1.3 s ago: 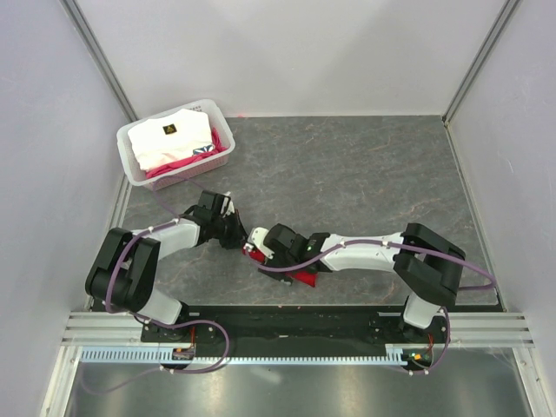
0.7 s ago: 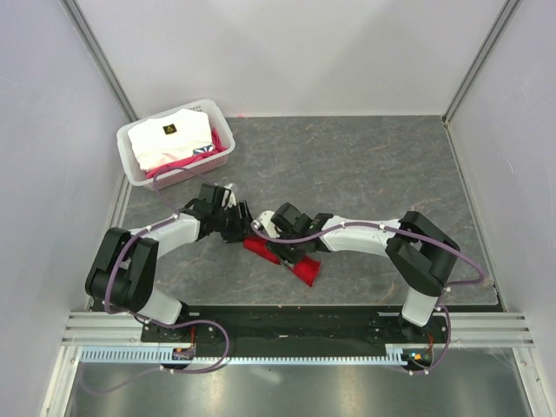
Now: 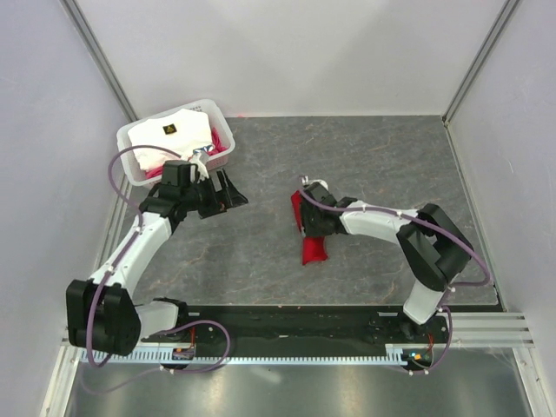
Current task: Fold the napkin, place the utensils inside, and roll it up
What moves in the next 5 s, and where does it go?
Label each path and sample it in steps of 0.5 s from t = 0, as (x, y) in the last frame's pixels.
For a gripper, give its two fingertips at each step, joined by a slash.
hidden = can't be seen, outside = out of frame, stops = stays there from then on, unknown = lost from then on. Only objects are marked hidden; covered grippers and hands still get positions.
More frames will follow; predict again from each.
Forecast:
rolled red napkin: (309, 228) (311, 209) (300, 211) (288, 219) (284, 238) (284, 241) (287, 237) stops
robot's left gripper: (226, 209)/(246, 201) (211, 206)/(231, 199) (212, 210)/(232, 204) (224, 224)/(240, 213) (241, 223)/(257, 215) (253, 222)/(264, 219) (260, 221)/(260, 221) (260, 221)/(260, 221) (259, 223)/(259, 223) (259, 223)/(259, 223) (246, 214)/(263, 210)
robot's right gripper: (304, 234)/(314, 233) (308, 211)/(326, 211) (311, 210)/(319, 211) (287, 225)/(290, 225) (284, 245)/(286, 246) (284, 248)/(286, 249) (281, 244)/(287, 247) (279, 234)/(294, 220) (282, 257)/(294, 235) (288, 249)/(295, 237) (288, 246)/(292, 242)

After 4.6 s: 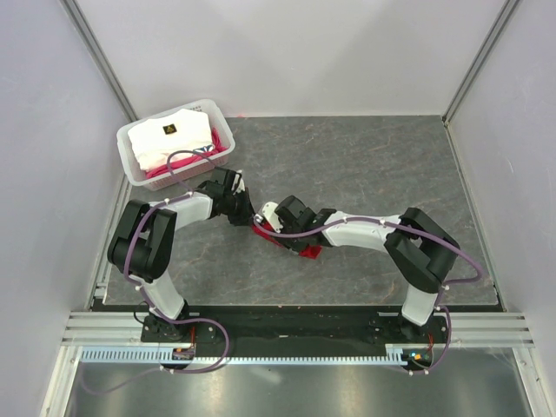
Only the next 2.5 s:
robot's left gripper: (259, 223)/(259, 223) (243, 213)/(261, 208) (249, 225)/(265, 220) (257, 220)/(271, 215) (241, 210)/(259, 202) (210, 206)/(233, 201)
robot's right gripper: (289, 247)/(293, 239) (287, 247)/(291, 244) (281, 249)/(288, 246) (280, 257)/(296, 248) (288, 234)/(309, 226) (337, 199)/(360, 201)

